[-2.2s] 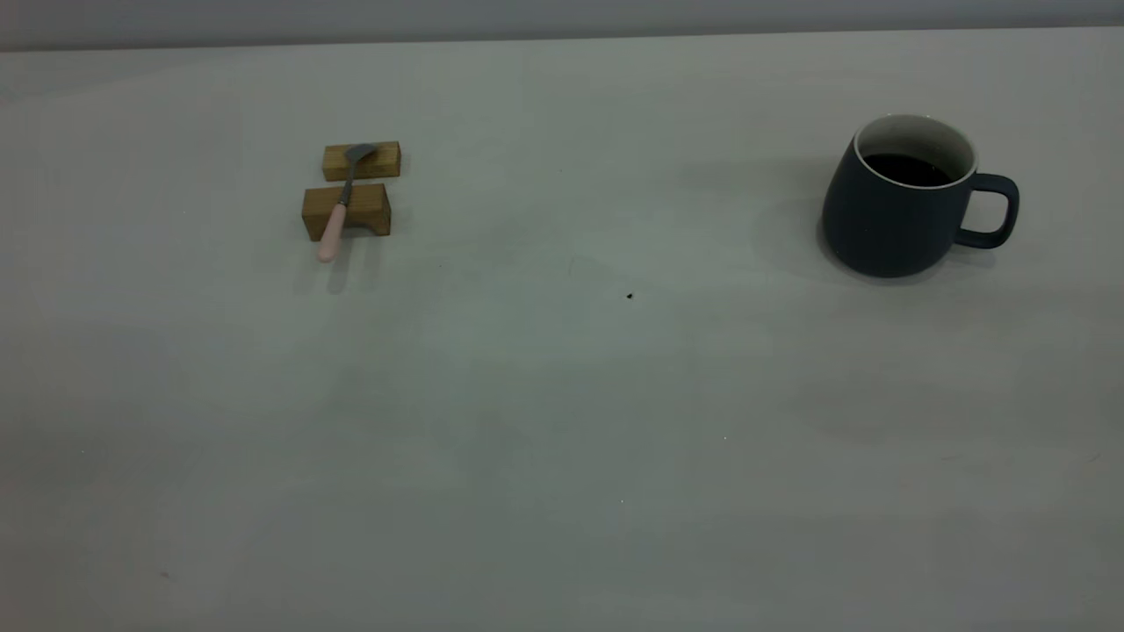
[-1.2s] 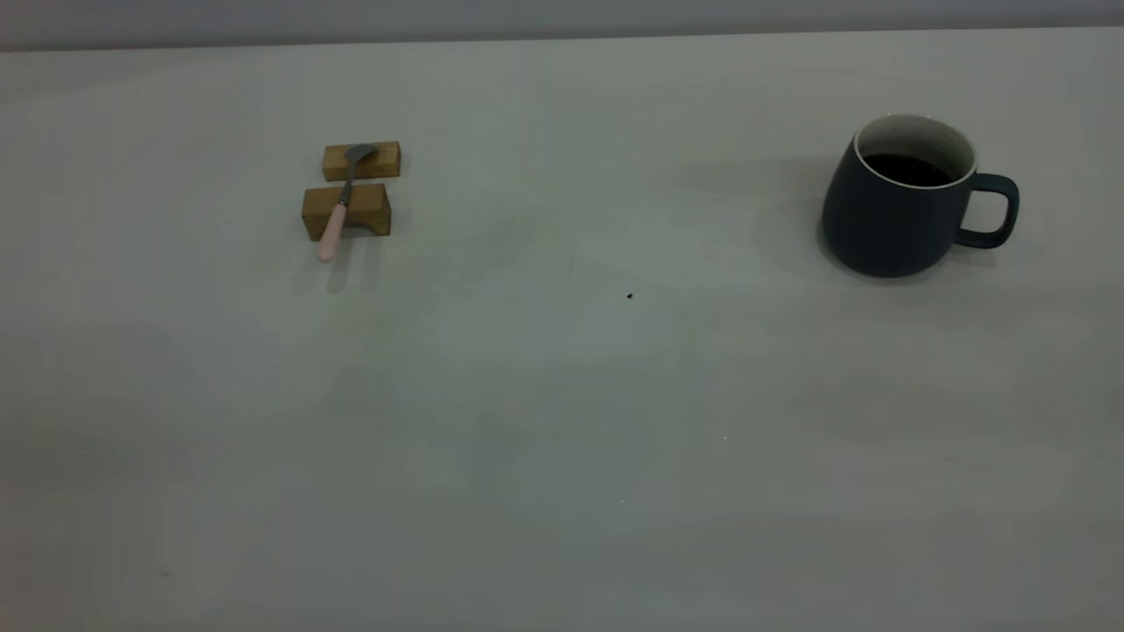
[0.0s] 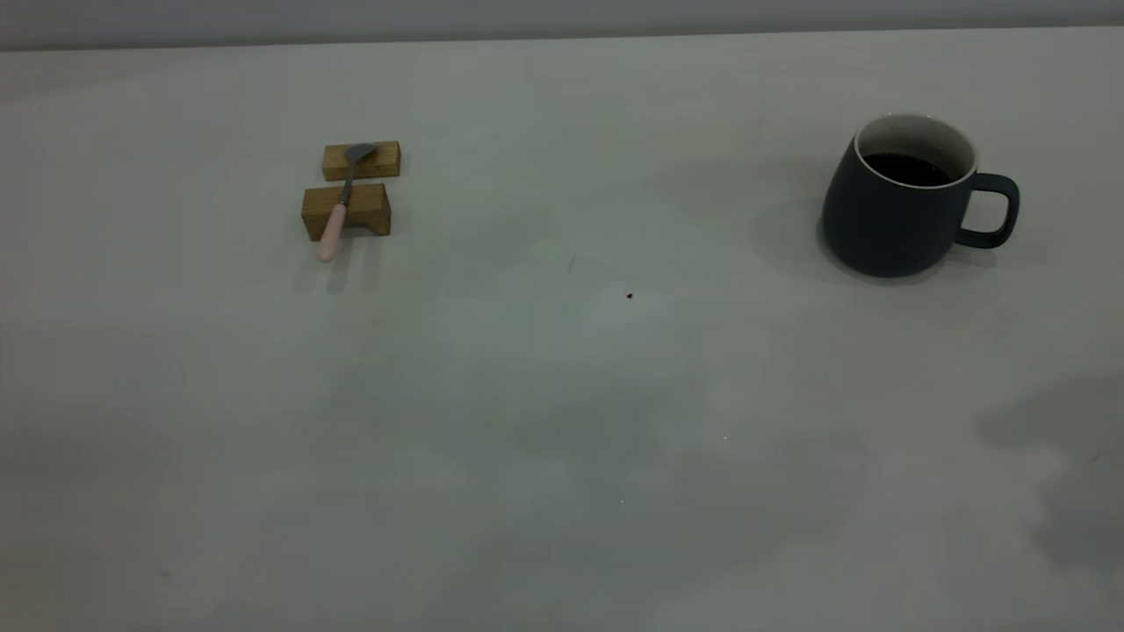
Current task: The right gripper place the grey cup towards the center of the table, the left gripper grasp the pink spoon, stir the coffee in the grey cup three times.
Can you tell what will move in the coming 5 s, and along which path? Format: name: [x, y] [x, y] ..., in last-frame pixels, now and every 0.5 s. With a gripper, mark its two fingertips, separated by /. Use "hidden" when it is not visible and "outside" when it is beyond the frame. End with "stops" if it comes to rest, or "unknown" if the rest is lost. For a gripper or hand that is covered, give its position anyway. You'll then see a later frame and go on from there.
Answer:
dark grey cup of coffee: [911, 197] [911, 197] [911, 197] [911, 197] [887, 190] [765, 209] [643, 228] stops
robot's right gripper: outside [1073, 202]/[1122, 130] [1003, 206]/[1034, 140] [989, 223]/[1014, 163] [951, 233]/[961, 201] [815, 244]/[822, 221] [706, 266]/[714, 241] [705, 250]/[748, 185] outside outside outside

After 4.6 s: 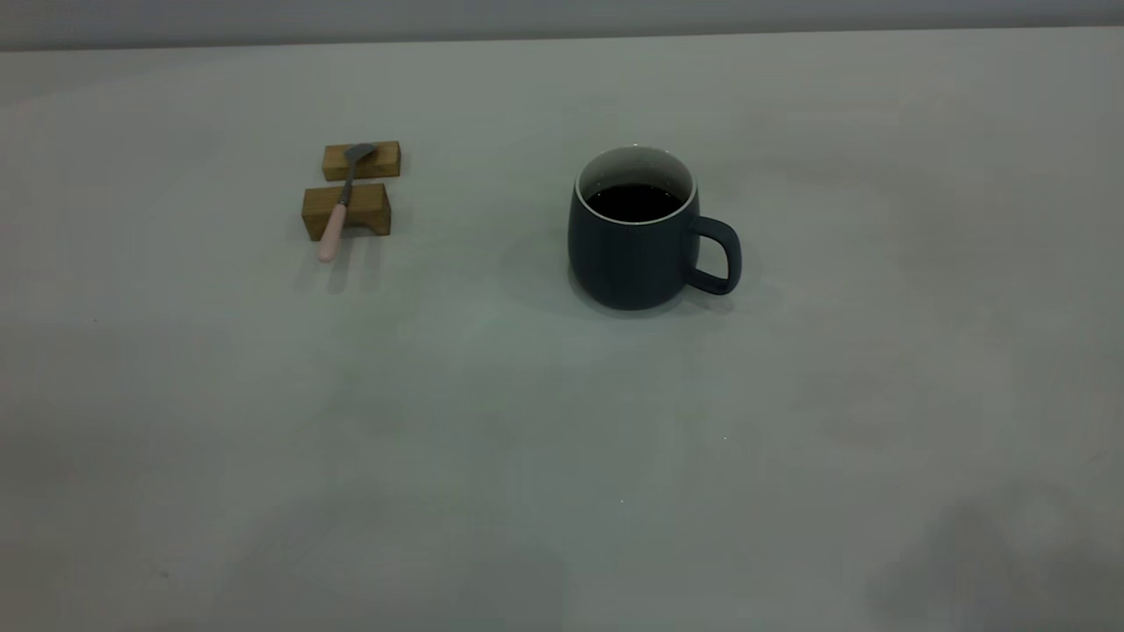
pink-handled spoon: [344, 202] [344, 202] [344, 202] [344, 202] [344, 202] [344, 202] [344, 202] [344, 202] [344, 202] [344, 202] [354, 96]
robot's left gripper: outside outside outside outside outside outside outside [168, 162]/[265, 161] [268, 233]/[353, 232] [325, 264]/[364, 261] [349, 126]/[368, 114]

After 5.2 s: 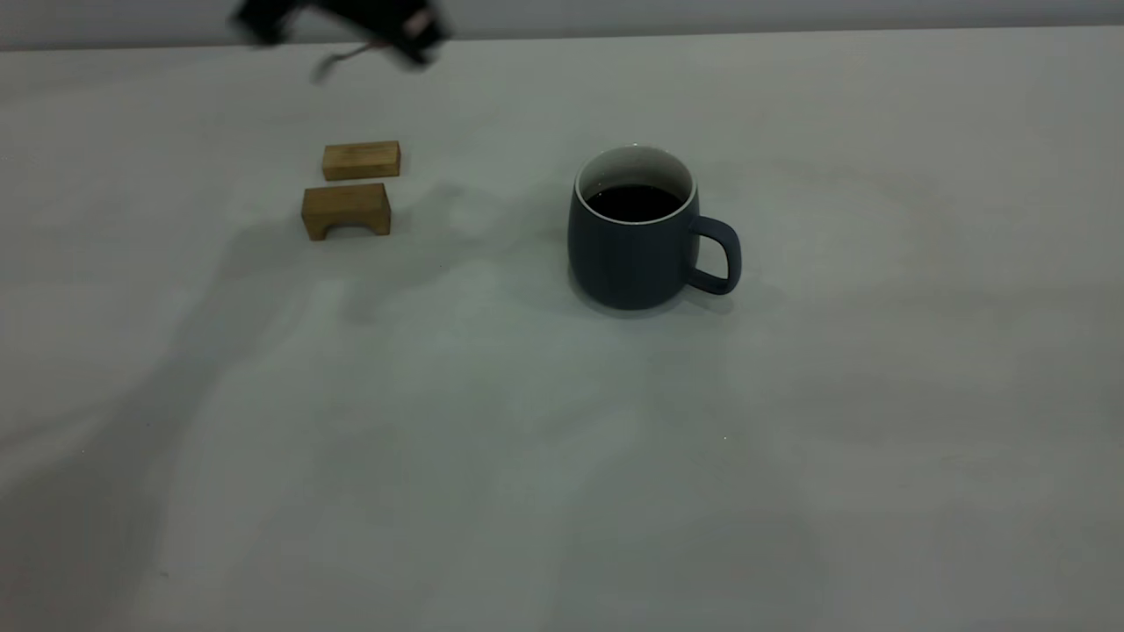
dark grey cup of coffee: [643, 228] [643, 228] [643, 228] [643, 228] [643, 228] [643, 228] [643, 228] [642, 237] [642, 248] [641, 258] [641, 258]
pink-handled spoon: [358, 49] [610, 56] [627, 177] [629, 173] [634, 169] [647, 166] [660, 162] [657, 189] [652, 222] [646, 253] [646, 255]
robot's left gripper: [435, 57]/[447, 39] outside [694, 100]/[689, 89] [724, 110]/[719, 100] [710, 77]/[706, 62] [705, 111]/[699, 103] [705, 72]/[701, 59] [712, 135]/[710, 125] [685, 136]/[684, 122] [668, 181]/[679, 131] [474, 18]/outside

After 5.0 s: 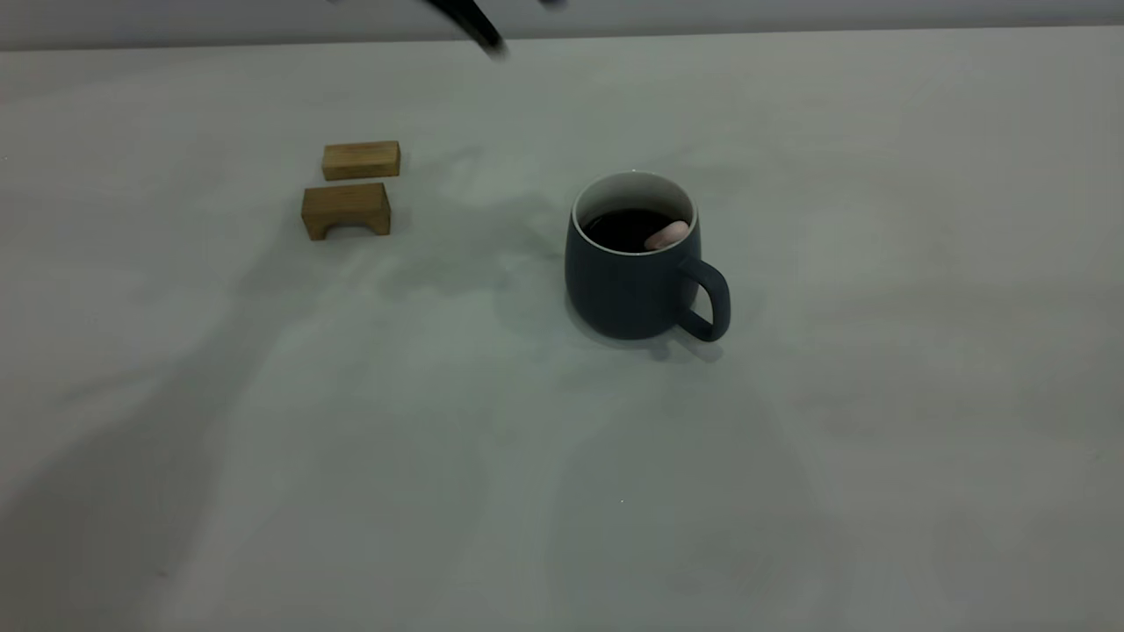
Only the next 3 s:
robot's left gripper: [495, 46]/outside outside outside outside outside outside outside

